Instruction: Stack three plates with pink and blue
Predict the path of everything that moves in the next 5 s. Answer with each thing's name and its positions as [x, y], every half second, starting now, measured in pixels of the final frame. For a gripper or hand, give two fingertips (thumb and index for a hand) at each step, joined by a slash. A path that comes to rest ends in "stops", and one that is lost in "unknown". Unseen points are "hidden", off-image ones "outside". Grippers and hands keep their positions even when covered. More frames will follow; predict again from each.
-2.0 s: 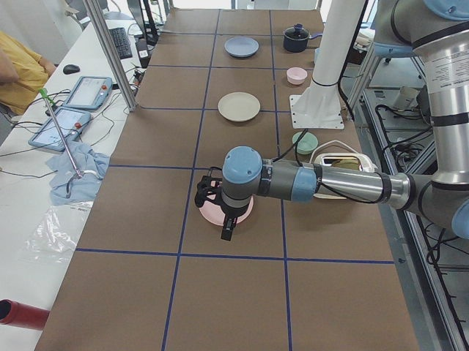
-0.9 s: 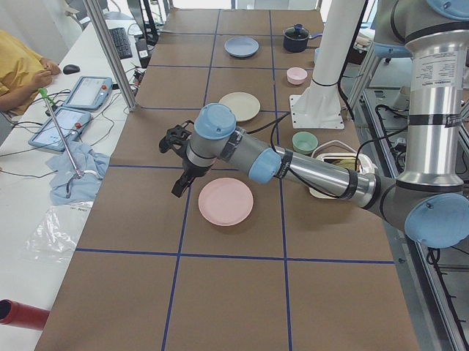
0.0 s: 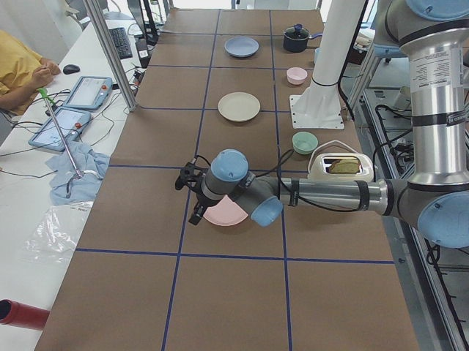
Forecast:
pink plate: [226, 201] [226, 201] [226, 201] [229, 194] [232, 185] [225, 155] [228, 138] [231, 122] [235, 106] stops
robot's left gripper: [197, 226]/[207, 204] [211, 233]/[216, 212] [219, 230]/[223, 211] [222, 223]/[223, 220] [225, 208]/[225, 208] [216, 169]/[217, 168] [215, 127]/[216, 126] [229, 115]/[229, 114] [234, 114]/[234, 113] [235, 117]/[235, 116] [227, 122]/[230, 109]

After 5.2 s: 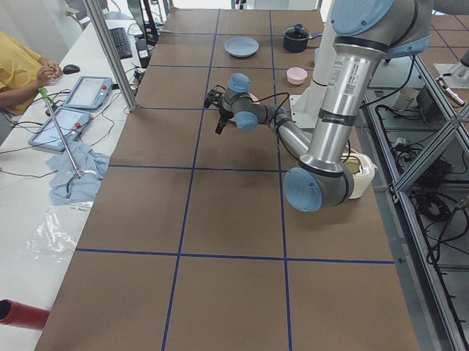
blue plate: [241, 47] [241, 47] [241, 47] [241, 47] [241, 47] [244, 48] [236, 52] [225, 60] [234, 80] [240, 96] [240, 100]
robot's left gripper: [217, 134]/[224, 120] [198, 169]/[213, 157] [196, 178]/[212, 166] [196, 178]/[212, 166] [196, 178]/[211, 166] [196, 178]/[211, 166] [188, 185]/[203, 171] [179, 232]/[190, 210] [201, 256]/[209, 230] [209, 258]/[216, 231] [209, 258]/[216, 231]
robot's right gripper: [241, 11]/[237, 6] [244, 24]/[241, 19] [245, 36]/[243, 31] [245, 40]/[244, 37] [244, 42]/[243, 39] [242, 41]/[242, 40] [233, 42]/[233, 42] [222, 51]/[222, 51] [228, 68]/[228, 68] [241, 85]/[241, 84] [242, 87]/[242, 87]

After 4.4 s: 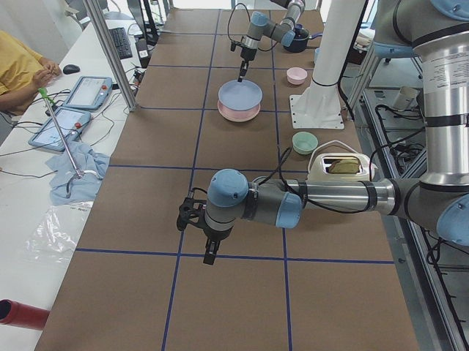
human hand on the left: [47, 70]/[53, 73] [46, 68]/[51, 71] [44, 66]/[50, 69] [22, 42]/[25, 41] [8, 27]/[10, 24] [31, 50]/[35, 50] [52, 72]/[58, 75] [50, 71]/[57, 73] stops
robot's left gripper: [209, 258]/[216, 231] [209, 258]/[216, 231] [209, 257]/[216, 231] [209, 258]/[216, 231] [215, 260]/[220, 233] [226, 258]/[231, 231] stops
robot's right gripper: [240, 82]/[240, 82] [243, 87]/[243, 87] [240, 87]/[240, 86] [236, 84]/[235, 78] [219, 54]/[216, 46] [217, 25]/[212, 19] [235, 10]/[230, 5] [247, 3]/outside stops

